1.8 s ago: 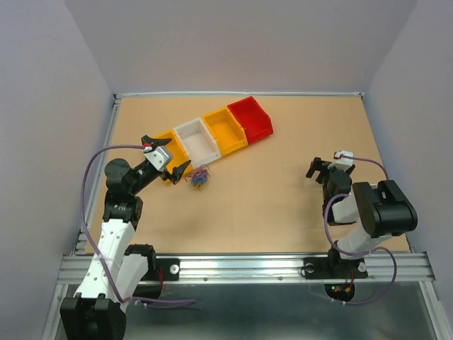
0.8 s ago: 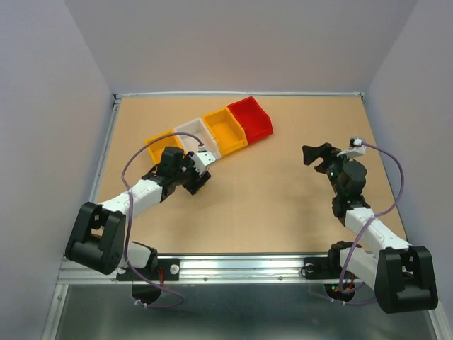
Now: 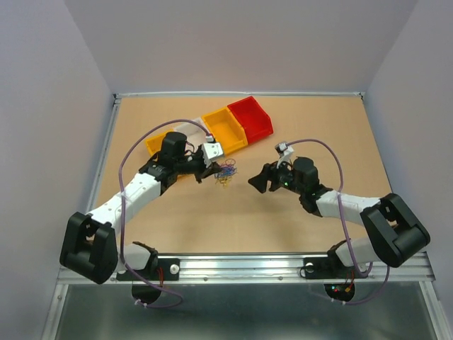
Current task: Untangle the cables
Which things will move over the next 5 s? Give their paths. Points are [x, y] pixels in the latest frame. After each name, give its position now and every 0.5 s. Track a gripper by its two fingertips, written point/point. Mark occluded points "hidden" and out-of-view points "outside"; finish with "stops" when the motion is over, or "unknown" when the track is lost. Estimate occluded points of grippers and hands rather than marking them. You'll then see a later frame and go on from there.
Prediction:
blue cable: [226, 171] [241, 176] [240, 174] [245, 165] [259, 160] [261, 159] [255, 159] [255, 156] [249, 153] [243, 153] [246, 166]
blue cable: [226, 172] [241, 177] [240, 174] [240, 166] [237, 163] [248, 173] [267, 188] [276, 192] [268, 192] [267, 191] [262, 188]
pink cable: [226, 169] [242, 174] [240, 171] [234, 160] [228, 155] [239, 163] [258, 178] [253, 200] [248, 205] [245, 200] [242, 191]
pink cable: [226, 170] [242, 174] [240, 172] [235, 161] [229, 156] [240, 164] [258, 179] [253, 201] [248, 205] [245, 201] [242, 192]
dark purple cable: [226, 169] [242, 174] [240, 171] [235, 163] [232, 157] [242, 165] [257, 180] [251, 198] [246, 203] [244, 199] [240, 191]
yellow cable: [224, 178] [241, 183] [240, 181] [245, 172] [242, 166] [253, 172] [270, 184] [264, 192] [259, 196] [258, 195] [252, 190]
robot's left gripper: [222, 169]/[222, 169] [239, 173]/[239, 173] [237, 168]/[237, 168] [225, 156]/[225, 156] [214, 150]/[214, 150] [218, 147]/[227, 163] [239, 147]/[247, 164] [248, 143]/[254, 162] [248, 150]/[252, 170] [248, 154]/[251, 165] [251, 155]/[251, 155]
robot's right gripper: [248, 180]/[258, 174] [241, 178]/[250, 169] [243, 177]/[244, 177] [260, 163]/[260, 163] [297, 163]/[297, 163] [289, 164]/[289, 164] [264, 146]/[264, 146] [267, 134]/[267, 134] [262, 130]/[262, 130] [256, 131]/[256, 131] [247, 155]/[257, 142]

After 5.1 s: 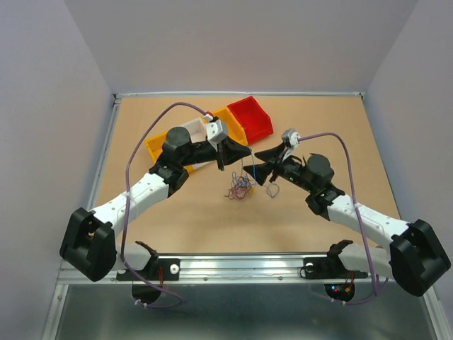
blue cable: [247, 170] [247, 166] [255, 92] [214, 109] [191, 138] [180, 152] [168, 152] [158, 149] [165, 152] [170, 157] [170, 158]
blue cable: [260, 188] [257, 188] [248, 191] stops
robot's left gripper: [252, 151]/[252, 151] [256, 144]/[256, 144] [244, 57]/[244, 57] [197, 69]/[197, 69] [180, 124]/[180, 124] [161, 139]/[161, 139] [152, 148]/[152, 148] [142, 142]/[142, 142] [151, 144]/[151, 144] [162, 146]/[162, 146] [157, 141]/[166, 144]
robot's right gripper: [243, 166]/[253, 154] [235, 174]/[240, 165] [235, 181]/[236, 179] [240, 183]/[247, 176] [248, 179]/[257, 170] [249, 180]/[259, 172] [249, 183]/[258, 175] [248, 184]/[258, 176] [247, 185]/[256, 177] [246, 186]/[255, 178] [249, 185]/[262, 180]

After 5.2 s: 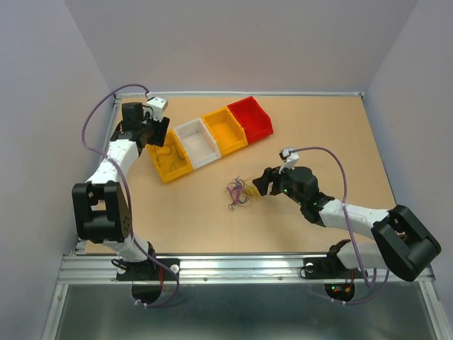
blue cable: [248, 191] [248, 191] [249, 184] [248, 169] [249, 150] [250, 128] [253, 109] [229, 125] [197, 141] [185, 140] [175, 144]
pink cable: [237, 192] [237, 192] [239, 190] [244, 187] [245, 186] [245, 186] [256, 185] stops
pink cable: [237, 193] [237, 193] [239, 192] [244, 188] [245, 187] [246, 188] [258, 186] stops
dark purple cable: [236, 194] [236, 194] [239, 193] [244, 190] [246, 189] [247, 193] [257, 192] stops
yellow cable: [251, 190] [251, 190] [250, 187] [250, 182] [251, 178] [245, 188] [249, 190] stops
robot's left gripper: [151, 132]/[165, 137] [185, 130]/[201, 141] [222, 124]/[234, 139] [242, 143]/[249, 161] [255, 157]/[258, 170] [264, 178]/[264, 182] [256, 162]/[260, 173] [186, 117]/[196, 120] [155, 98]/[169, 99] [137, 103]/[152, 104] [130, 123]/[145, 123]
robot's right gripper: [253, 179]/[267, 175] [260, 184]/[270, 182] [259, 174]/[259, 174] [251, 151]/[251, 151] [248, 141]/[248, 141] [265, 98]/[265, 98] [274, 81]/[274, 81] [230, 102]/[230, 102] [199, 125]/[199, 125] [182, 122]/[182, 122] [169, 124]/[169, 124]

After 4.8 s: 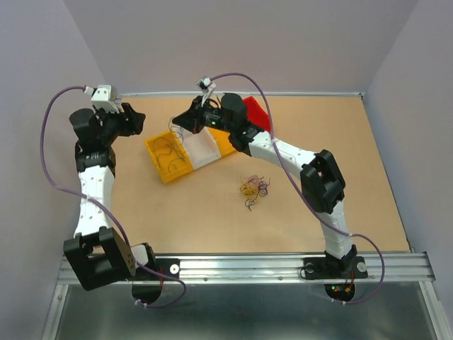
blue cable: [176, 138] [173, 152] [172, 160] [173, 161] hidden hidden [173, 161] [173, 161] [173, 161] hidden [173, 161]
pink cable: [257, 184] [257, 184] [257, 184] [257, 184] [257, 184] [257, 184] [257, 184] [256, 184] [253, 179] [251, 173] [244, 153]
pink cable: [258, 186] [258, 186] [258, 186] [258, 186] [258, 186] [258, 186] [258, 186] [258, 186] [256, 184] [250, 182] [245, 178]
dark purple cable: [256, 192] [256, 192] [256, 192] [256, 192] [256, 192] [256, 192] [256, 192] [256, 192] [256, 191] [248, 188] [243, 184]
yellow cable: [248, 189] [248, 189] [248, 189] [248, 189] [248, 189] [248, 189] [248, 189] [247, 190] [246, 193] [245, 199] [252, 203]
robot's left gripper: [128, 113]/[144, 114] [136, 130]/[151, 131] [136, 126]/[151, 128] [138, 122]/[154, 127] [213, 132]/[224, 144] [248, 158]/[254, 169] [254, 166]/[257, 177] [252, 180]/[252, 180] [255, 169]/[255, 169] [255, 163]/[255, 163] [257, 120]/[257, 120]
robot's right gripper: [172, 121]/[172, 121] [168, 136]/[168, 136] [167, 165]/[170, 163] [169, 146]/[176, 140] [239, 175]/[256, 168] [274, 177]/[289, 176] [271, 177]/[288, 176] [269, 178]/[286, 176] [259, 184]/[278, 177] [243, 185]/[262, 173] [239, 184]/[241, 183]

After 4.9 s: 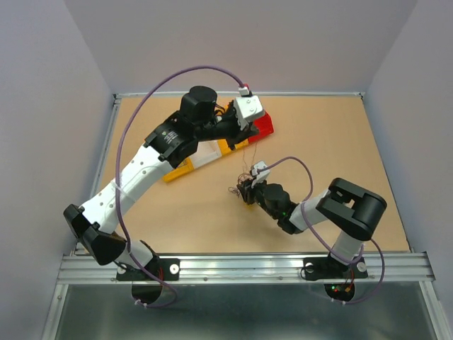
pink cable: [249, 161] [223, 120] [205, 98] [178, 88] [172, 103] [202, 124] [204, 129] [203, 132] [192, 128] [193, 137] [196, 142]
pink cable: [245, 180] [246, 171] [294, 168] [325, 170] [311, 174] [281, 174] stops
dark purple cable: [241, 186] [249, 176] [287, 169] [313, 175] [303, 187] [278, 184] stops
yellow cable: [250, 203] [260, 205] [285, 198] [303, 198] [302, 205] [292, 208] stops
robot's left gripper: [259, 130]/[259, 130] [198, 58]/[198, 58] [167, 40]/[167, 40] [138, 34]/[138, 34] [159, 50]/[159, 50] [194, 71]/[194, 71] [203, 85]/[203, 85] [201, 102]/[201, 102] [187, 97]/[187, 97] [194, 124]/[194, 124] [194, 137]/[197, 139]
robot's right gripper: [237, 183]/[240, 181] [254, 186]/[256, 185] [280, 179]/[280, 179] [321, 172]/[321, 172] [290, 178]/[308, 181] [271, 184]/[292, 181] [269, 184]/[290, 180] [270, 183]/[290, 179] [269, 184]/[290, 180] [269, 184]/[290, 180] [271, 186]/[292, 184]

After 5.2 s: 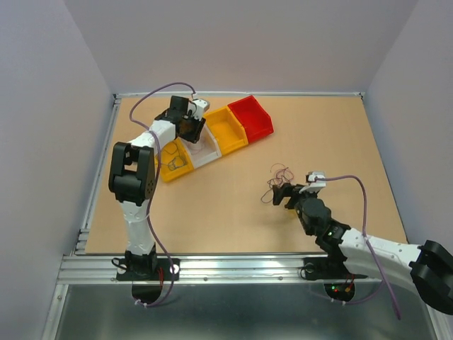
pink cable: [281, 174] [281, 174] [281, 174] [274, 173] [251, 181] [252, 181] [252, 181] [252, 184] [253, 185] [256, 178] [258, 167]
dark purple cable: [278, 184] [277, 184] [275, 186] [273, 185] [258, 190] [259, 191] [259, 191] [259, 192] [259, 192] [262, 189] [270, 183]
robot's left gripper: [192, 136]/[199, 139] [195, 119]/[213, 131] [214, 131]/[230, 147] [229, 145]/[242, 161] [237, 154]/[248, 170] [242, 165]/[250, 179] [245, 166]/[250, 181] [248, 173]/[251, 189] [253, 183]/[253, 183] [249, 175]/[249, 175] [233, 156]/[233, 156]
robot's right gripper: [274, 184]/[296, 184] [283, 179]/[299, 182] [281, 174]/[291, 175] [275, 172]/[275, 172] [259, 180]/[259, 180] [258, 183]/[258, 183] [259, 182]/[259, 182] [259, 180]/[259, 180] [258, 182]/[258, 182] [271, 176]/[271, 176] [300, 172]/[300, 172]

